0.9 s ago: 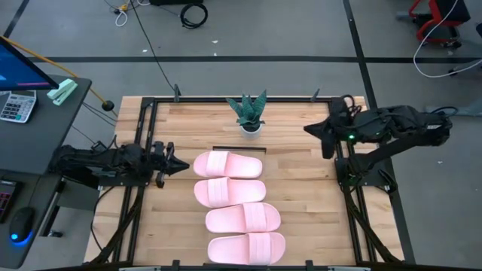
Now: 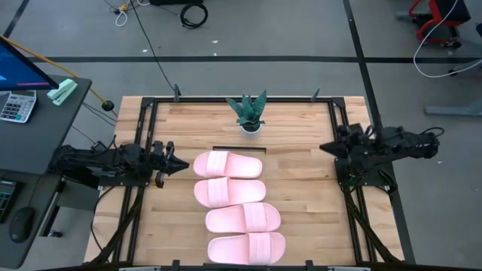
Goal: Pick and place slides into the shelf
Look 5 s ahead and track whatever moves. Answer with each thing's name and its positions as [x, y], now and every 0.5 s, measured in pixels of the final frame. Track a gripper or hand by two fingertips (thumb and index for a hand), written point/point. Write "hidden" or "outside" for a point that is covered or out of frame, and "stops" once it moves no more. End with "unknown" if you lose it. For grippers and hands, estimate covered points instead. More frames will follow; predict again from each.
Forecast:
robot's right gripper: [319, 146]/[319, 146] [311, 158]/[311, 158] [306, 158]/[306, 158] [302, 157]/[302, 157] [302, 159]/[302, 159] [301, 162]/[301, 162] stops

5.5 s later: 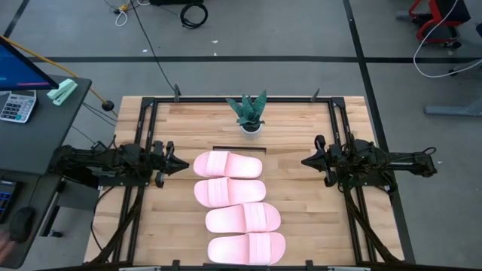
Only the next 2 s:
human hand: [0, 238]/[5, 232] [2, 228]/[14, 216] stops

